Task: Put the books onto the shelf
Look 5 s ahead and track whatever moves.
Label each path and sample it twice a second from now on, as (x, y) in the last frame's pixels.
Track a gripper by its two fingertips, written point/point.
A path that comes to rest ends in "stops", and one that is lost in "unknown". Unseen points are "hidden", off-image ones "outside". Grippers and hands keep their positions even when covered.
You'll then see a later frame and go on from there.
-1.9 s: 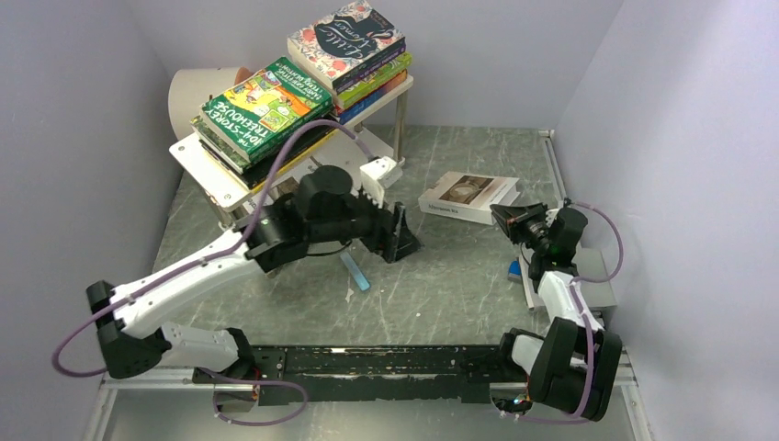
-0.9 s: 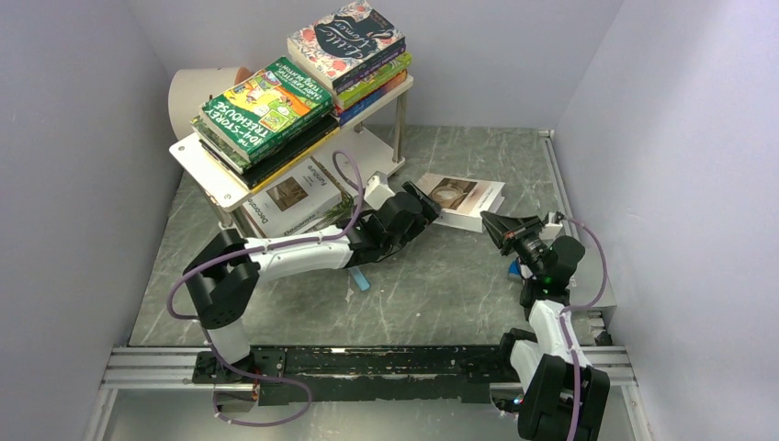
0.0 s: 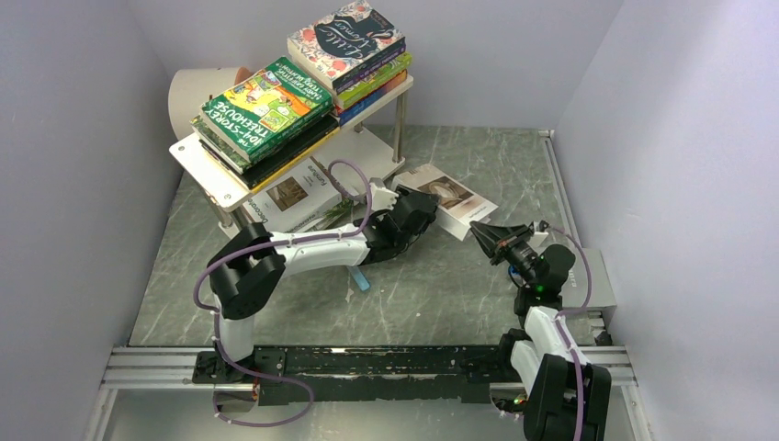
white book with brown cover photo: (446, 200) (443, 199) (445, 196) (451, 187) (457, 177) (462, 163) (434, 172) (369, 178) (319, 187) (296, 190) (300, 189)
robot's left gripper: (431, 209)/(437, 196) (429, 208)/(437, 197) (431, 204)/(438, 193) (434, 201)/(441, 191) (438, 197)/(443, 186) (420, 203)/(444, 188) (407, 165)/(438, 170) (350, 108)/(388, 118) (286, 101)/(330, 107) (293, 111)/(337, 118) (293, 114)/(337, 121)
robot's right gripper: (471, 223)/(471, 223) (471, 215)/(466, 236) (477, 210)/(476, 237) (479, 201)/(473, 229) (480, 200)/(477, 211) (491, 174)/(492, 183) (475, 180)/(476, 188) (404, 170)/(405, 177) (345, 176)/(348, 183) (323, 176)/(328, 183) (328, 164)/(346, 175)

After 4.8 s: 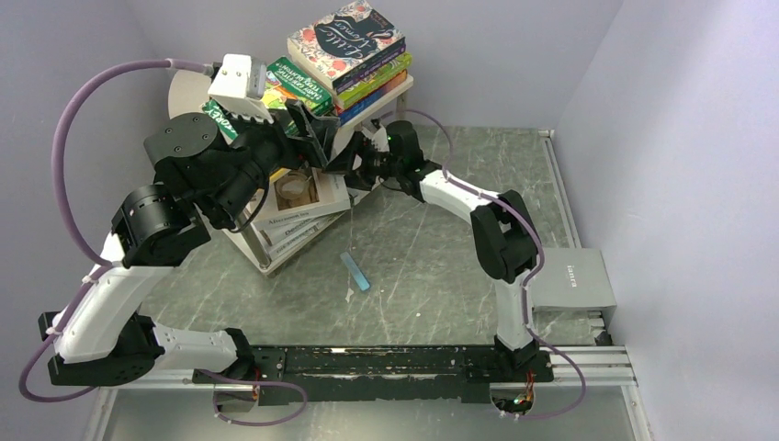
robot's left gripper: (293, 112)/(337, 119) (291, 120)/(335, 127) (293, 131)/(336, 139) (293, 132)/(336, 140) (291, 132)/(334, 139) (288, 133)/(331, 141) stops
robot's right gripper: (324, 170)/(338, 182) (338, 165)/(359, 174) (343, 198)/(356, 200) (343, 204)/(351, 206) (345, 187)/(356, 188) (340, 183)/(364, 192) (333, 176)/(352, 192) (337, 168)/(348, 182) (337, 171)/(343, 180) stops

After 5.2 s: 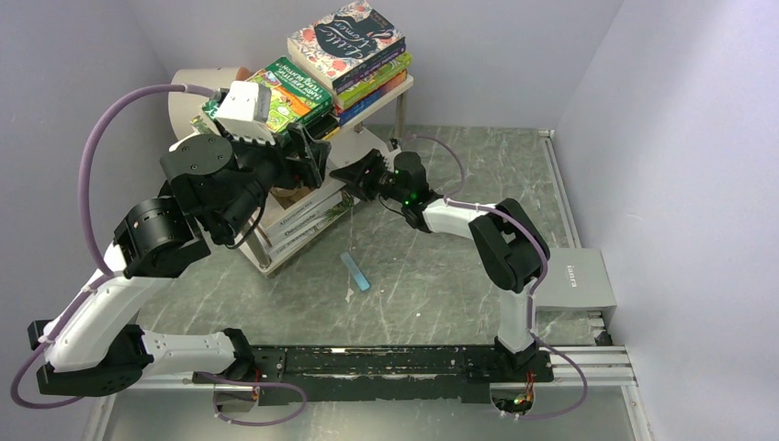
grey ianra book: (570, 279) (570, 279) (570, 279) (570, 279) (570, 279) (570, 279) (570, 279) (567, 275) (557, 262) (525, 233) (499, 237)
robot's left gripper: (284, 136)/(328, 142) (284, 137)/(328, 143) (282, 138)/(326, 145) (322, 165)/(358, 184) (325, 166)/(362, 184) (288, 171)/(328, 183) (291, 173)/(332, 185) (282, 169)/(326, 180) (279, 168)/(324, 178) (293, 173)/(335, 184) (304, 181)/(344, 193)
robot's right gripper: (331, 175)/(337, 183) (326, 178)/(337, 187) (347, 166)/(370, 176) (470, 187)/(500, 201) (517, 239)/(550, 243) (511, 245)/(542, 242) (514, 252)/(541, 245) (521, 254)/(538, 247) (525, 251)/(533, 249) (486, 205)/(495, 203) (458, 200)/(472, 203)

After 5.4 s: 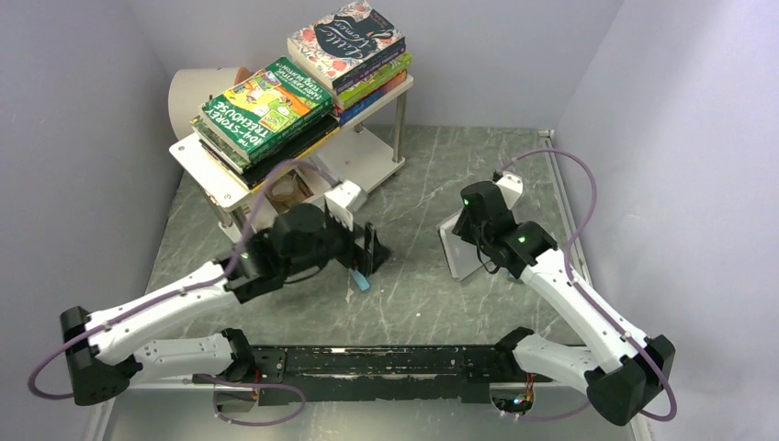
grey ianra book: (480, 240) (463, 236) (464, 236) (461, 232) (459, 229) (460, 234) (462, 239) (453, 240) (431, 238) (422, 236) (422, 236)
robot's left gripper: (366, 232)/(392, 250) (397, 243)/(421, 262) (444, 214)/(473, 233) (439, 206)/(465, 221) (439, 215)/(452, 221) (439, 220)/(441, 221) (440, 227)/(441, 227) (450, 227)/(450, 227) (451, 220)/(451, 220) (420, 205)/(446, 222) (404, 197)/(429, 210)
robot's right gripper: (459, 221)/(473, 227) (471, 211)/(498, 228) (488, 233)/(507, 256) (490, 236)/(498, 248) (478, 231)/(486, 240) (478, 229)/(485, 238) (479, 231)/(486, 240) (478, 224)/(491, 244) (479, 223)/(492, 244) (472, 228)/(487, 249) (456, 236)/(470, 257)

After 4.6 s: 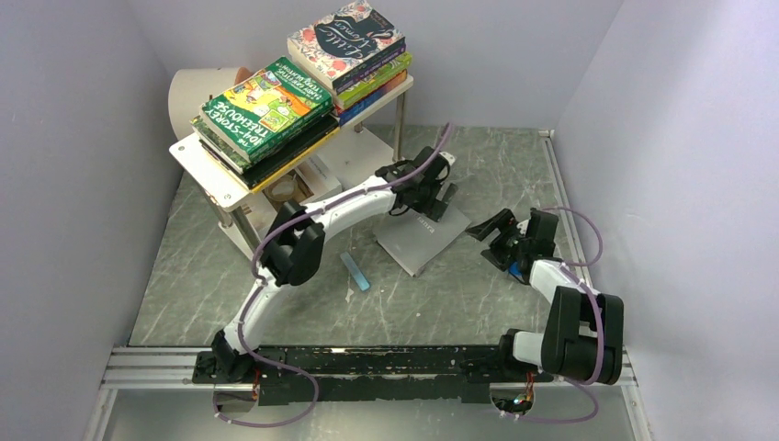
grey ianra book: (422, 236) (422, 236) (422, 236) (424, 235) (429, 248) (417, 262) (403, 276) (401, 277) (402, 276) (405, 273) (387, 274)
robot's left gripper: (411, 198)/(438, 214) (407, 201)/(429, 213) (408, 206)/(429, 214) (410, 217)/(425, 221) (412, 231)/(425, 234) (401, 240)/(413, 244) (370, 257)/(395, 266) (351, 264)/(382, 268) (372, 282)/(386, 283) (375, 278)/(387, 280) (358, 274)/(373, 276)
robot's right gripper: (468, 230)/(482, 251) (457, 236)/(470, 257) (444, 229)/(457, 250) (438, 231)/(447, 242) (454, 239)/(459, 245) (441, 255)/(447, 262) (422, 260)/(430, 267) (421, 258)/(431, 265) (419, 264)/(429, 271) (420, 261)/(429, 268) (401, 271)/(410, 277)

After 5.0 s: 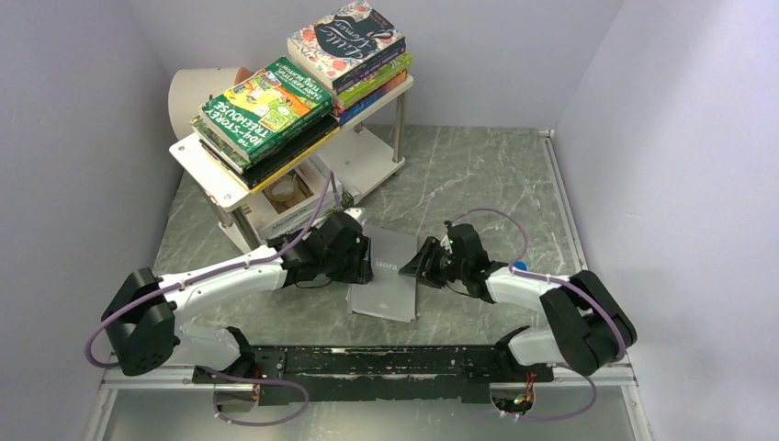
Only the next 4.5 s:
grey ianra book: (386, 274) (377, 275) (372, 273) (376, 267) (382, 256) (388, 233) (391, 211) (394, 186) (402, 165) (388, 167)
robot's left gripper: (355, 275)/(371, 277) (326, 282)/(358, 280) (335, 292)/(361, 283) (352, 287)/(363, 281) (361, 276)/(369, 272) (362, 252)/(368, 250) (361, 230)/(365, 230) (347, 204)/(363, 205) (287, 127)/(317, 129) (282, 78)/(318, 83)
robot's right gripper: (399, 271)/(409, 277) (395, 269)/(407, 274) (389, 268)/(402, 274) (386, 267)/(398, 275) (392, 257)/(405, 265) (414, 223)/(426, 230) (414, 226)/(412, 224) (415, 206)/(415, 202) (422, 183)/(427, 179) (413, 184)/(420, 179)

